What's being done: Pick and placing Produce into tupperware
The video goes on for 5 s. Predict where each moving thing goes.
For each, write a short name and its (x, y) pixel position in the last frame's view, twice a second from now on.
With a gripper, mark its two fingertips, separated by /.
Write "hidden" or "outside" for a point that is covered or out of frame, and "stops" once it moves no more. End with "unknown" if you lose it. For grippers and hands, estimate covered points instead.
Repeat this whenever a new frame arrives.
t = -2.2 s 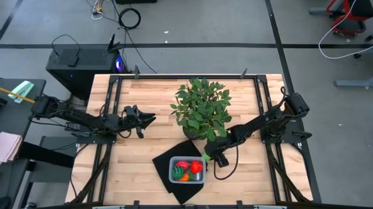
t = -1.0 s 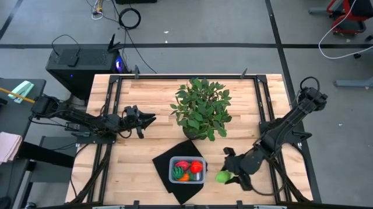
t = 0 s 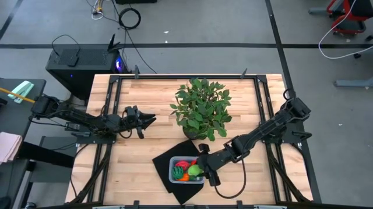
robot's right gripper: (196, 176)/(194, 166) (195, 177)/(192, 168) (196, 180)/(193, 170) (196, 179)/(193, 170) (197, 178)/(195, 169) (197, 178)/(194, 167) (198, 172)/(195, 160) (222, 158)/(226, 151) (234, 124)/(240, 125) (232, 95)/(237, 99) (232, 76)/(236, 77)

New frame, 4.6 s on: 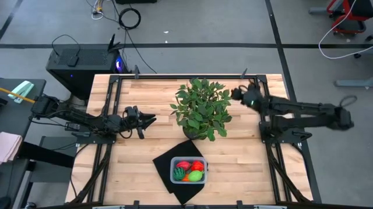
robot's left gripper: (156, 115)/(156, 118) (156, 115)/(156, 118) (156, 104)/(157, 107) (156, 105)/(157, 107) (156, 105)/(157, 107) (156, 106)/(158, 109) (156, 106)/(158, 109) (156, 106)/(158, 109) (157, 110)/(159, 112) stops
robot's right gripper: (232, 91)/(237, 93) (229, 75)/(234, 74) (213, 83)/(215, 78) (206, 96)/(203, 88) (207, 99)/(206, 89) (211, 92)/(211, 83) (211, 92)/(210, 84) (213, 99)/(211, 91) (209, 103)/(208, 96) (204, 103)/(202, 96) (201, 107)/(199, 101)

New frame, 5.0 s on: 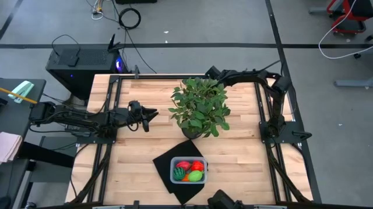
oblong green toy vegetable: hidden hidden hidden hidden (225, 89) (241, 82) (254, 74) (254, 80) (234, 106) (213, 150) (208, 176)
robot's right gripper: (201, 107)/(199, 101) (199, 111)/(197, 104) (199, 110)/(198, 106) (205, 98)/(205, 94) (225, 92)/(227, 88) (241, 87)/(245, 83) (254, 75)/(255, 71) (267, 80)/(261, 77) (238, 112)/(228, 108) (220, 154)/(215, 150) (212, 190)/(213, 183)

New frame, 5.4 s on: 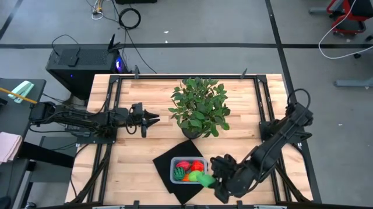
oblong green toy vegetable: (207, 181) (204, 170) (198, 160) (190, 162) (188, 165) stops
robot's right gripper: (210, 187)/(213, 179) (205, 175)/(209, 167) (201, 165)/(205, 157) (195, 165)/(195, 157) (193, 169)/(193, 161) (193, 169)/(193, 161) (192, 170)/(193, 158) (199, 165)/(201, 155) (219, 157)/(221, 152) (233, 149)/(234, 147) (238, 132)/(238, 132)

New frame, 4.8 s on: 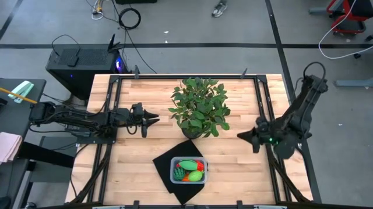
robot's left gripper: (159, 116)/(160, 119) (158, 113)/(159, 117) (157, 109)/(158, 111) (156, 103)/(158, 105) stops
robot's right gripper: (237, 136)/(238, 136) (239, 128)/(239, 128) (244, 123)/(244, 123) (242, 126)/(242, 126) (241, 125)/(241, 125) (239, 121)/(239, 121) (239, 114)/(239, 114) (237, 111)/(237, 111) (232, 118)/(232, 118) (226, 121)/(226, 121) (229, 116)/(229, 116)

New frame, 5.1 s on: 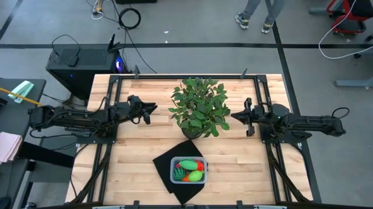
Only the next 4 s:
robot's left gripper: (156, 104)/(157, 106) (155, 103)/(157, 105) (156, 98)/(158, 100) (159, 103)/(160, 105) (155, 90)/(155, 91) (129, 88)/(129, 89) (125, 96)/(125, 96) (126, 101)/(126, 101) (101, 96)/(101, 96)

